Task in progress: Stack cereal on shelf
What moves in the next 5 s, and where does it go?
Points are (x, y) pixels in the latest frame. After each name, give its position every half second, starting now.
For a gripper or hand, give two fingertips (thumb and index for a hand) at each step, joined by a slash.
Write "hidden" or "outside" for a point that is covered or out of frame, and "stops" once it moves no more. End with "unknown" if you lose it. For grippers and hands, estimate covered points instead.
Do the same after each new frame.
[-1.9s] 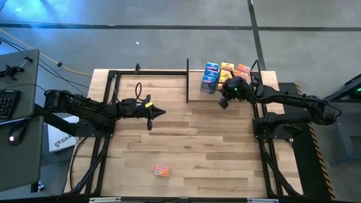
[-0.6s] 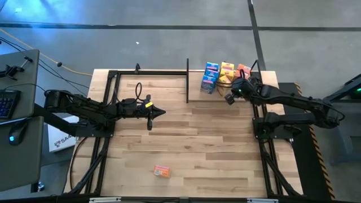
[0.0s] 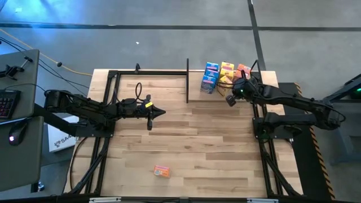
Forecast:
robot's right gripper: (232, 89)/(233, 89) (232, 84)/(233, 83) (230, 79)/(231, 79) (208, 88)/(209, 87) (209, 84)/(210, 84) (201, 102)/(202, 100) (184, 147)/(187, 135) (161, 173)/(163, 159) (157, 178)/(160, 164) (161, 178)/(164, 165) (163, 173)/(164, 168)

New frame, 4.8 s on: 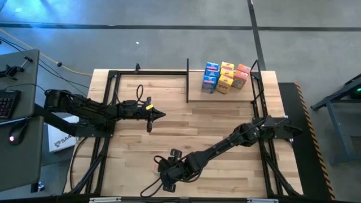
orange cereal box: (161, 170) hidden hidden (234, 98) (236, 89) (236, 86) (236, 86) stops
robot's right gripper: (163, 174)/(165, 166) (175, 160)/(176, 154) (212, 125)/(213, 120) (238, 100)/(240, 96) (236, 92)/(239, 88) (237, 88)/(242, 81) (241, 92)/(243, 90) (242, 89)/(242, 89) (243, 87)/(243, 87) (223, 87)/(224, 87) (225, 85)/(226, 85)

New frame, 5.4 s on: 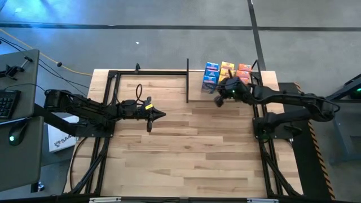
robot's left gripper: (166, 115)/(166, 115) (166, 115)/(166, 115) (166, 115)/(166, 115) (166, 116)/(166, 116) (166, 116)/(166, 116) (155, 111)/(155, 111) (150, 106)/(150, 106) (142, 104)/(142, 104) (142, 106)/(142, 106) stops
robot's right gripper: (218, 88)/(218, 87) (202, 86)/(203, 86) (206, 85)/(206, 85) (201, 103)/(201, 103) (212, 110)/(212, 110) (225, 109)/(225, 109) (229, 105)/(229, 105) (229, 102)/(229, 102) (231, 95)/(231, 95) stops

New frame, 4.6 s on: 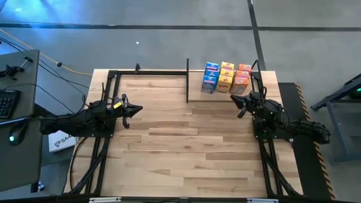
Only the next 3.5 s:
gloved hand: outside outside outside (2, 150)/(10, 140) (1, 141)/(8, 131) (1, 135)/(9, 126) stops

